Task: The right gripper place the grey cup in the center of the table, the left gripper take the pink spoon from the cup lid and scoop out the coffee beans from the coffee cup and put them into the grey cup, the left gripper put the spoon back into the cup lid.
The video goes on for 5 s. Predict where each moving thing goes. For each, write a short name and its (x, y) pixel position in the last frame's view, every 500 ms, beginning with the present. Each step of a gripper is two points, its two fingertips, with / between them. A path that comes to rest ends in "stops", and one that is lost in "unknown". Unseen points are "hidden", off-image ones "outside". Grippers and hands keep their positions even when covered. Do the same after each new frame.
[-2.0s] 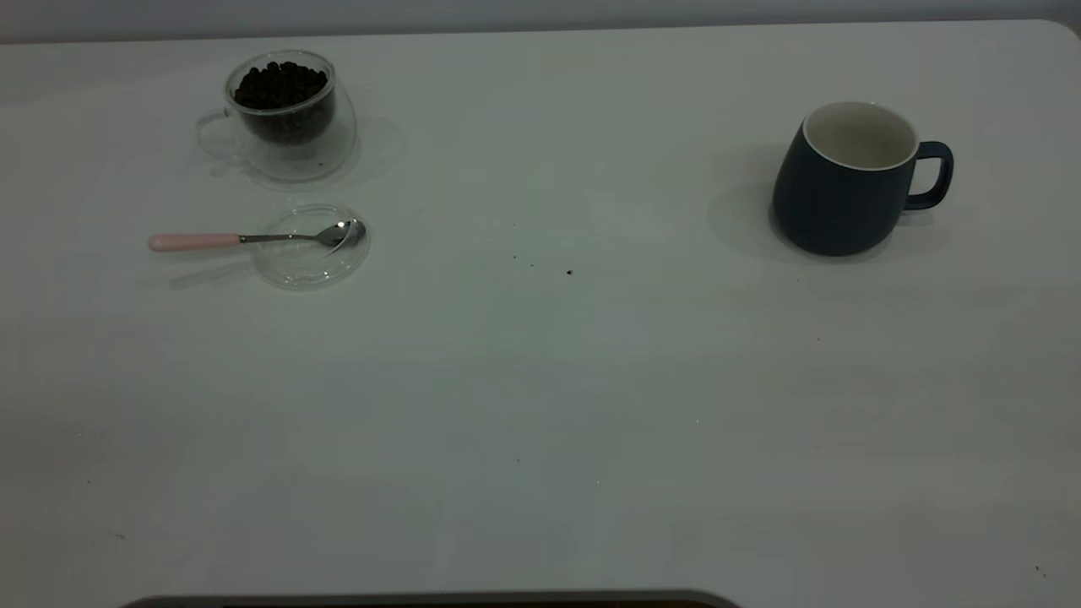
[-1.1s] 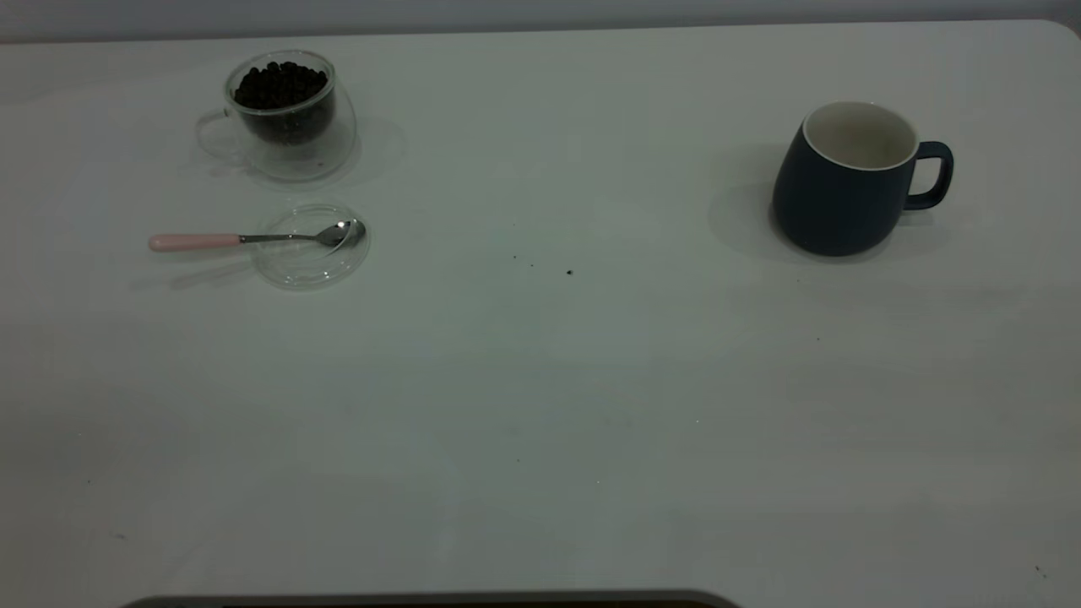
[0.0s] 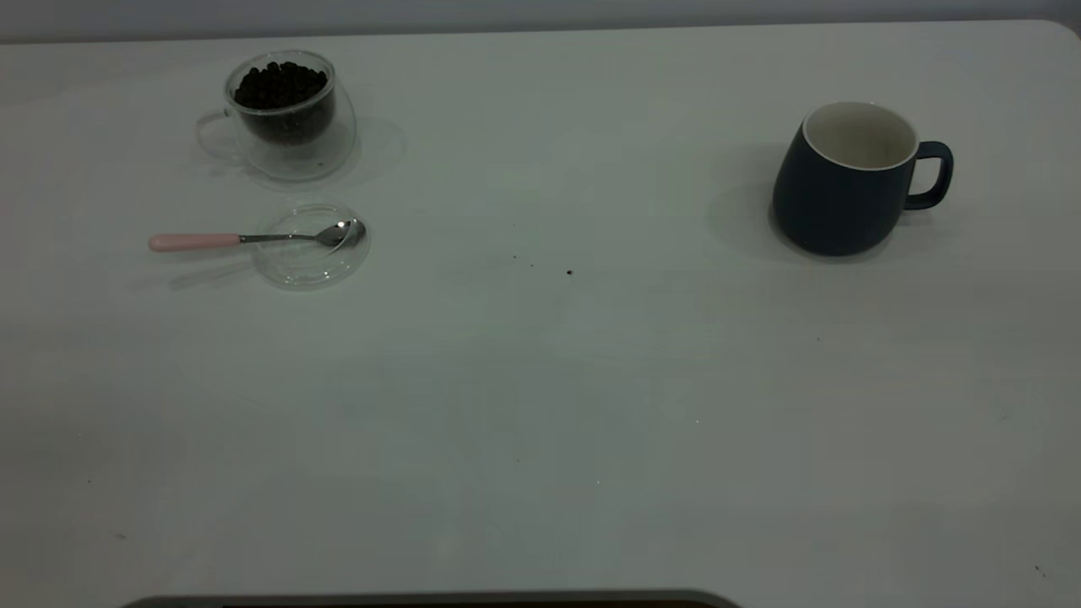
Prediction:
dark grey mug: (855, 179) (855, 179) (855, 179) (855, 179) (846, 178) (782, 181) (709, 185) (667, 187) (667, 187) (658, 188) (586, 190)
robot's right gripper: outside outside outside (995, 193)/(1003, 128) (925, 191)/(928, 124) (846, 199)/(851, 132) (660, 190)/(685, 126) (604, 142)/(634, 77) (731, 173)/(764, 121) (701, 226)/(729, 173) (598, 222)/(622, 164)

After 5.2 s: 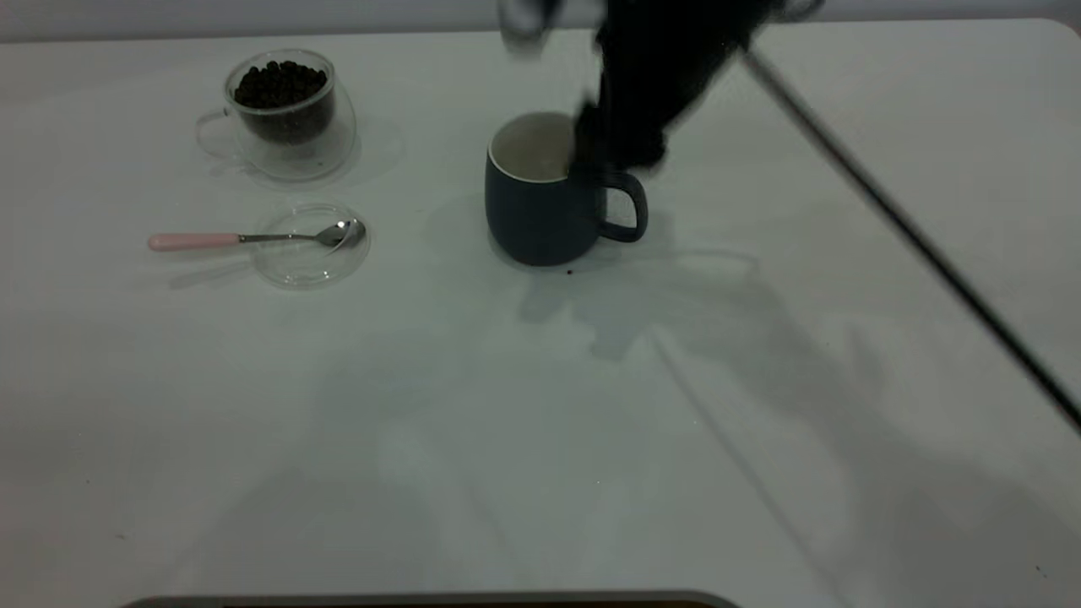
robot's right gripper: (580, 184)/(607, 127) outside outside outside outside outside outside stops

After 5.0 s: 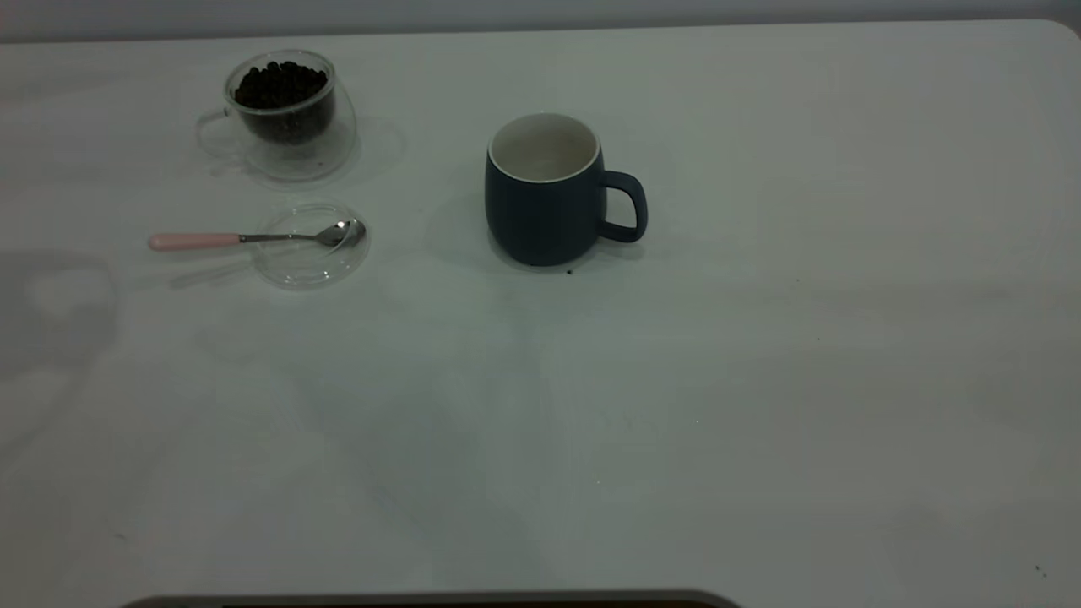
pink-handled spoon: (257, 238) (257, 238) (257, 238) (257, 238) (257, 238) (257, 239) (259, 239) (260, 237) (262, 231) (255, 233) (222, 212)
robot's left gripper: outside outside/(13, 91) (51, 219)/(74, 168) (138, 257)/(162, 211) (193, 260)/(214, 212) (205, 252)/(221, 201) (211, 270)/(227, 219) (219, 261)/(233, 213) (223, 248)/(229, 226) (224, 237)/(228, 227) (167, 234)/(170, 225)

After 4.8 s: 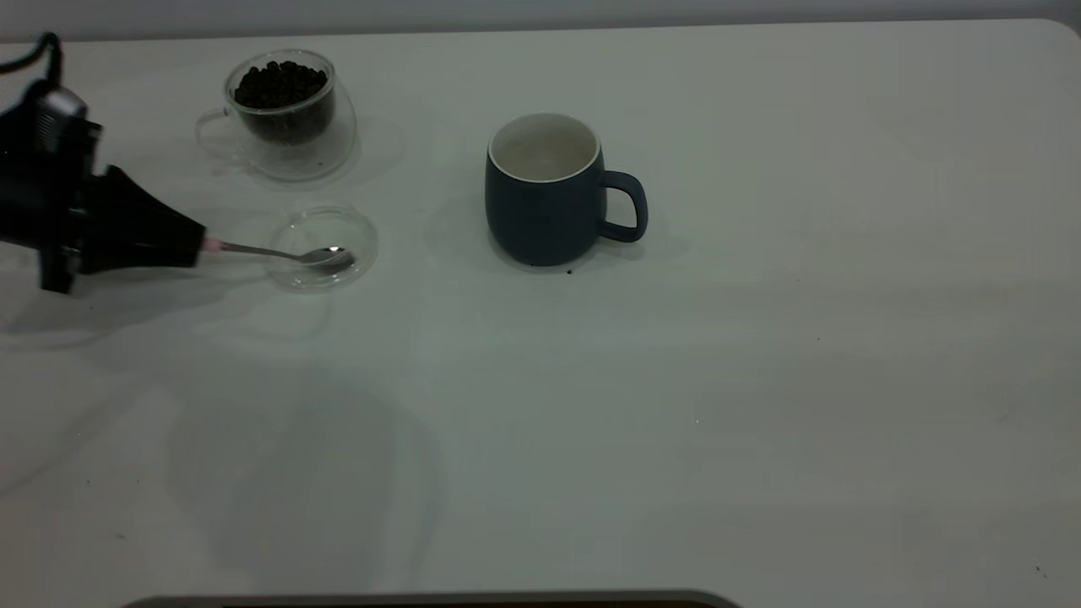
pink-handled spoon: (243, 250) (179, 135) hidden (186, 15) (213, 39) (213, 61) (209, 67) (210, 68) (215, 62) (220, 54) (224, 50)
robot's left gripper: (197, 254)/(200, 245) (126, 130)/(128, 123) outside (139, 9)/(143, 4) (165, 20)/(168, 19) (176, 47)/(179, 47) (175, 58)/(179, 55) (175, 63)/(180, 57) (178, 56)/(183, 48) (182, 46)/(187, 36) (183, 41)/(188, 31)

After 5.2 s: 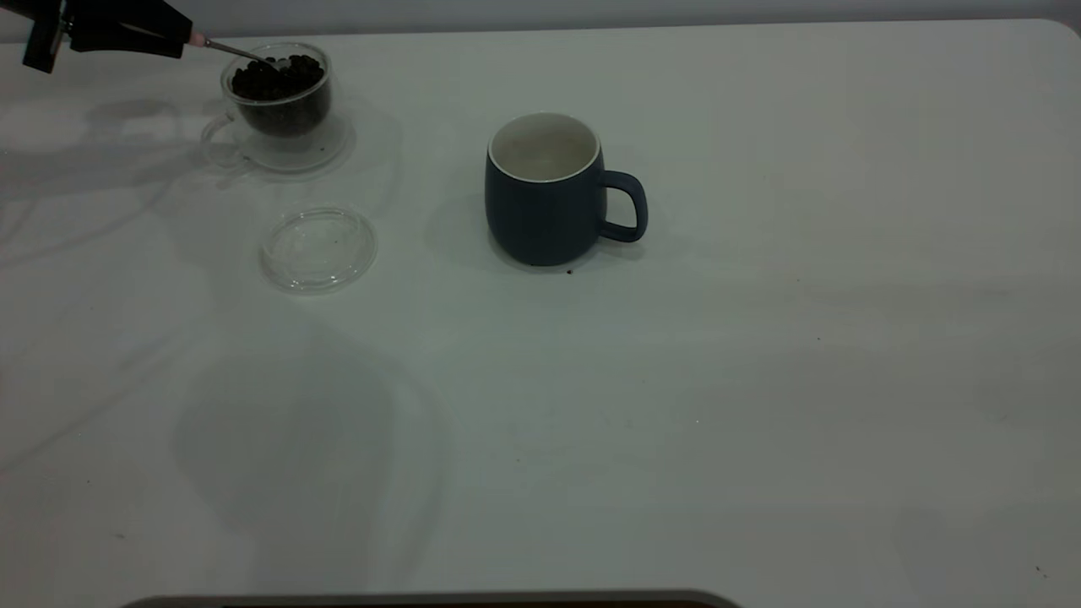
pink-handled spoon: (225, 49) (217, 39) (199, 59) (194, 52) (189, 46) (239, 38) (289, 30) (373, 48) (446, 69) (452, 86) (464, 96)
robot's left gripper: (184, 41)/(188, 32) (170, 28)/(174, 18) (156, 54)/(160, 45) (138, 68)/(141, 58) (146, 48)/(148, 38) (159, 33)/(161, 22) (254, 30)/(257, 19) (350, 42)/(354, 31) (406, 65)/(411, 55) (410, 76)/(414, 69) (434, 86)/(436, 86)

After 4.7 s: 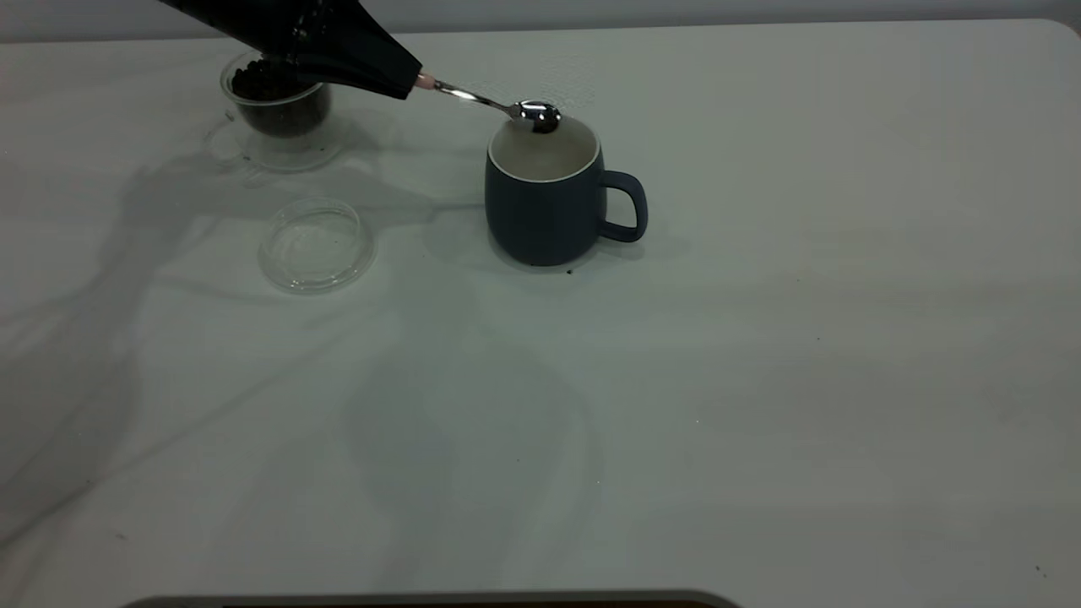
pink-handled spoon: (454, 93) (472, 98) (346, 12) (265, 117) (204, 200) (231, 223) (261, 234) (269, 239) stops
robot's left gripper: (416, 82)/(419, 77) (433, 87)/(435, 85) outside (122, 147)/(123, 140) (153, 206)/(155, 198) (180, 224)/(183, 217) (223, 245)/(227, 238) (217, 252)/(230, 228) (95, 97)/(125, 70) outside outside

